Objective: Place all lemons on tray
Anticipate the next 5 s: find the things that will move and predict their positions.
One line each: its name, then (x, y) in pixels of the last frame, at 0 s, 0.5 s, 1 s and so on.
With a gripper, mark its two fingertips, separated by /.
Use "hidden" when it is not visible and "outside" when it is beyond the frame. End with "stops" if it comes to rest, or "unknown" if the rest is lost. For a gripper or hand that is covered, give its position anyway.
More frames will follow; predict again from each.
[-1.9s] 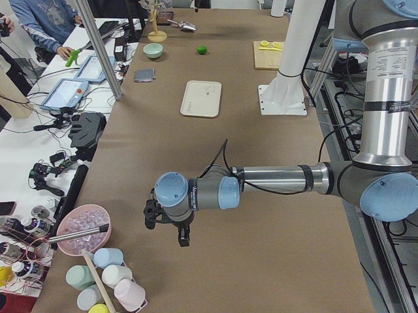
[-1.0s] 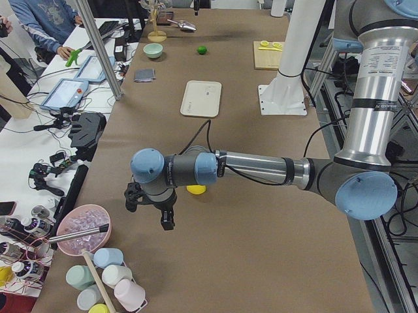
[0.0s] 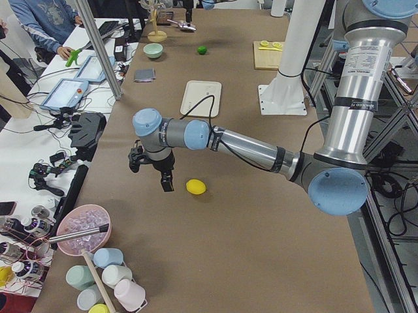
yellow lemon: (196, 186) (196, 186) (196, 186) (196, 186) (197, 186) (199, 185) (200, 184) (201, 184) (201, 184) (204, 165) (196, 135)
green lime: (202, 50) (202, 50) (202, 50) (202, 50) (202, 50) (202, 50) (201, 50) (199, 47) (196, 44) (189, 46) hidden
robot's left gripper: (171, 190)/(171, 171) (175, 194)/(175, 175) (183, 190)/(182, 172) (189, 192)/(189, 175) (188, 197)/(187, 180) (189, 190)/(187, 174) (194, 189)/(193, 173) (199, 194)/(199, 179) (200, 191)/(200, 179) (204, 173)/(203, 161) (192, 143)/(191, 131)
robot's right gripper: (189, 27)/(190, 21) (188, 35)/(189, 29) (190, 41)/(190, 34) (192, 45)/(193, 38) (196, 48)/(196, 42) (199, 51)/(199, 45) (201, 53)/(202, 47) (201, 52)/(202, 49) (196, 47)/(196, 44) (189, 48)/(190, 45) (186, 56)/(187, 52)

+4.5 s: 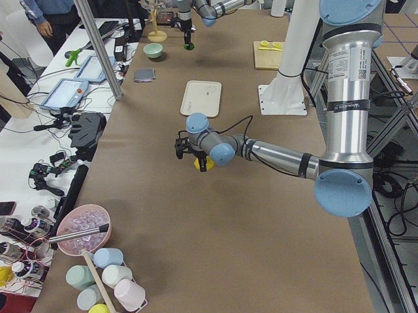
yellow lemon: (204, 163) (196, 132) (188, 103) (193, 94) (197, 92) (201, 93) (203, 97) (204, 103) (205, 106) stops
green lime: (189, 46) hidden hidden (198, 74) (197, 78) (197, 84) (197, 85) (197, 85) (197, 85) (197, 85) hidden
robot's left gripper: (203, 171)/(202, 159) (191, 139)/(190, 128) (188, 111)/(187, 101) (193, 100)/(192, 91) (197, 98)/(195, 90) (201, 99)/(199, 90) (204, 106)/(202, 97) (205, 110)/(203, 101) (207, 111)/(204, 100) (206, 104)/(204, 92) (196, 111)/(194, 98)
robot's right gripper: (189, 49)/(189, 46) (186, 57)/(187, 53) (189, 68)/(190, 64) (196, 76)/(197, 72) (198, 83)/(199, 78) (197, 85)/(199, 79) (192, 80)/(194, 72) (184, 66)/(187, 60) (183, 47)/(184, 41) (191, 29)/(190, 24) (197, 17)/(197, 13)

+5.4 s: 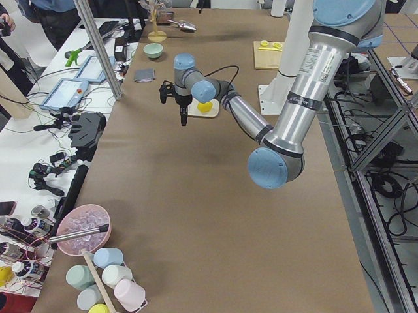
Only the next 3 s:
robot's left gripper: (184, 126)/(184, 113) (176, 150)/(177, 134) (181, 164)/(181, 146) (189, 167)/(186, 147) (188, 188)/(186, 167) (187, 220)/(185, 196) (192, 231)/(191, 207)

